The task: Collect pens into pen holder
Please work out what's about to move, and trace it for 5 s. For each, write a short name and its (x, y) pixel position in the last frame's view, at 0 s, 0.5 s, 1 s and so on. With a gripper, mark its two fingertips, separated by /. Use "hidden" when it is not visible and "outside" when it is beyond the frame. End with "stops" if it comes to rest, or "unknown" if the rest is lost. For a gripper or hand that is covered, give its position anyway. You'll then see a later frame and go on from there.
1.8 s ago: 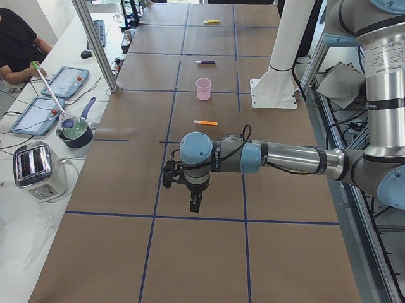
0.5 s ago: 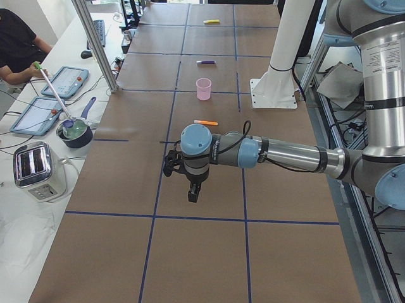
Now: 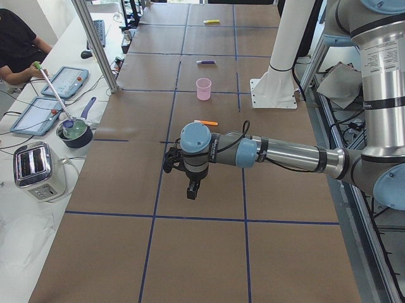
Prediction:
green pen: hidden hidden hidden (196, 165) (196, 165) (196, 165) (196, 165) (195, 159) (190, 136) (191, 109) (198, 87)
robot's left gripper: (194, 194)/(201, 173) (194, 184)/(203, 166) (188, 176)/(197, 160) (190, 168)/(198, 154) (190, 167)/(196, 155) (192, 165)/(195, 160) (193, 165)/(195, 161) (193, 164)/(194, 162) (188, 145)/(190, 143) (188, 103)/(190, 102) (202, 77)/(204, 75)

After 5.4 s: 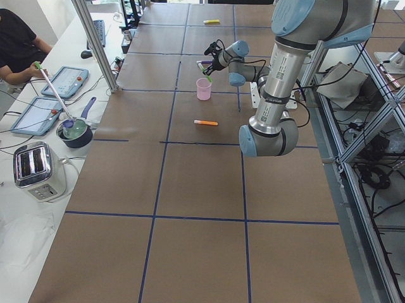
green pen: (205, 73) (204, 79) (203, 84) stops
yellow pen: (211, 21) (211, 21) (211, 21) (211, 21) (211, 21) (211, 21) (211, 21) (211, 21) (210, 21) (205, 19) (201, 22)
robot's left gripper: (204, 74)/(205, 72) (202, 76)/(206, 72) (199, 78)/(205, 71) (191, 87)/(199, 79) (188, 91)/(196, 81) (188, 91)/(195, 81) (188, 91)/(195, 81) (188, 91)/(195, 81) (188, 91)/(195, 81) (187, 89)/(195, 79) (185, 95)/(192, 84)
robot's right gripper: (215, 5)/(215, 3) (215, 5)/(215, 3) (215, 7)/(215, 4) (212, 12)/(211, 7) (209, 17)/(208, 11) (211, 20)/(210, 15) (212, 23)/(211, 18) (212, 24)/(212, 20) (211, 24)/(211, 23) (206, 20)/(205, 19) (201, 21)/(201, 21)

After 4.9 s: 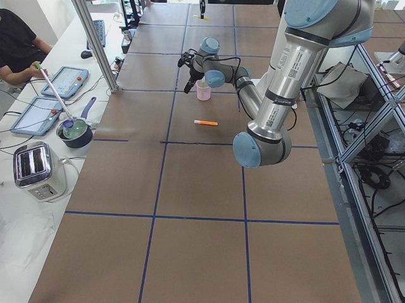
yellow pen: (201, 17) (202, 34) (202, 46) hidden hidden hidden hidden hidden hidden hidden hidden
robot's left gripper: (186, 92)/(194, 82) (184, 105)/(190, 93) (185, 114)/(191, 101) (187, 115)/(192, 102) (187, 114)/(192, 101) (187, 115)/(191, 102) (188, 117)/(192, 104) (196, 124)/(199, 112) (203, 125)/(205, 116) (205, 126)/(207, 119) (205, 127)/(207, 120)
robot's right gripper: (202, 19)/(202, 19) (199, 33)/(199, 32) (200, 51)/(200, 50) (198, 61)/(199, 60) (196, 70)/(197, 70) (199, 74)/(201, 72) (203, 65)/(205, 63) (199, 57)/(201, 55) (198, 50)/(200, 46) (199, 47)/(201, 43) (199, 47)/(201, 43)

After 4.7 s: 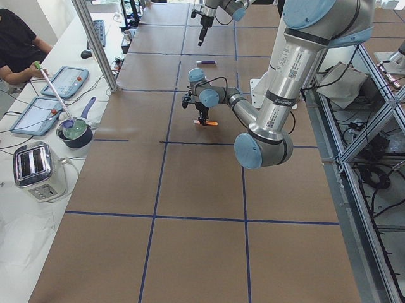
orange pen: (206, 122) (205, 119) (204, 115) (202, 103) (200, 86) (197, 69) (198, 73) (200, 79) (202, 87) stops
robot's left gripper: (205, 126)/(207, 119) (205, 126)/(207, 121) (205, 123)/(206, 121) (197, 98)/(198, 96) (195, 76)/(196, 74) (196, 71)/(197, 69) (197, 76)/(198, 73) (199, 79)/(200, 77) (202, 83)/(206, 69) (201, 86)/(205, 72) (193, 117)/(198, 103)
robot's right gripper: (199, 47)/(201, 43) (199, 47)/(201, 43) (200, 47)/(201, 43) (200, 44)/(202, 41) (200, 40)/(202, 36) (201, 39)/(202, 35) (201, 39)/(202, 35) (201, 39)/(202, 35) (201, 39)/(202, 35) (199, 48)/(201, 43) (201, 59)/(203, 52)

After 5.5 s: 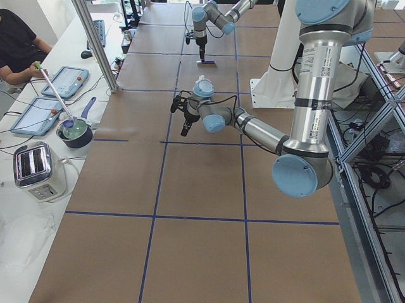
purple pen: (206, 62) (206, 62) (206, 62) (206, 62) (204, 60) (203, 59) (203, 60) (203, 64) (203, 68) (203, 75) (203, 88)
robot's left gripper: (182, 136)/(188, 123) (182, 147)/(188, 133) (182, 150)/(188, 136) (182, 151)/(188, 137) (182, 151)/(189, 137) (182, 149)/(189, 136) (182, 148)/(188, 135) stops
robot's right gripper: (203, 62)/(204, 54) (205, 65)/(205, 56) (206, 66)/(206, 58) (206, 65)/(206, 61) (205, 63)/(205, 61) (202, 60)/(203, 59) (202, 62)/(203, 61) (205, 67)/(205, 66) (202, 70)/(202, 69) (201, 75)/(202, 73) (205, 69)/(206, 65)

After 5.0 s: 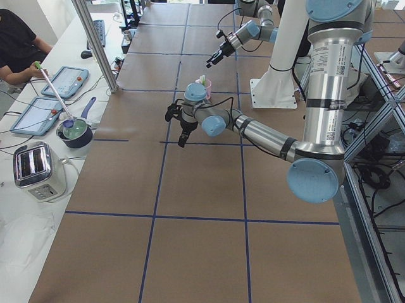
robot's left gripper: (182, 146)/(189, 132) (182, 152)/(190, 140) (176, 169)/(186, 156) (172, 183)/(179, 164) (173, 198)/(180, 178) (178, 209)/(184, 187) (179, 208)/(185, 186) (183, 206)/(188, 185) (189, 207)/(194, 185) (187, 206)/(193, 184) (195, 210)/(200, 189)
robot's right gripper: (206, 69)/(206, 65) (205, 58)/(205, 53) (201, 41)/(201, 36) (200, 22)/(199, 16) (203, 6)/(201, 0) (209, 3)/outside stops

